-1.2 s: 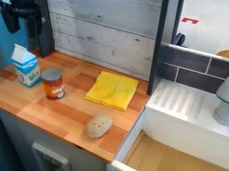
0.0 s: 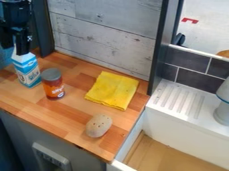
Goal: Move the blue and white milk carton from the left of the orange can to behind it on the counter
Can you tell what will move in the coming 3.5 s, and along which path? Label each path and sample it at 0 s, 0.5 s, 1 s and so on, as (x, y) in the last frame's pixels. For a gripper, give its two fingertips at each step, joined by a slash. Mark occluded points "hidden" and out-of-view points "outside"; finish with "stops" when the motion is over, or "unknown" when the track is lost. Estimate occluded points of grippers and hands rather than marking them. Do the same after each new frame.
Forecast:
blue and white milk carton: (27, 67) (26, 67) (27, 67) (31, 47) (42, 47) (49, 50) (50, 51) (51, 52)
black robot gripper: (6, 48)/(23, 54) (7, 57)/(24, 62) (9, 59)/(25, 64) (12, 40)/(29, 43) (26, 40)/(43, 43) (34, 43)/(50, 46) (30, 37)/(48, 41) (26, 31)/(45, 36)

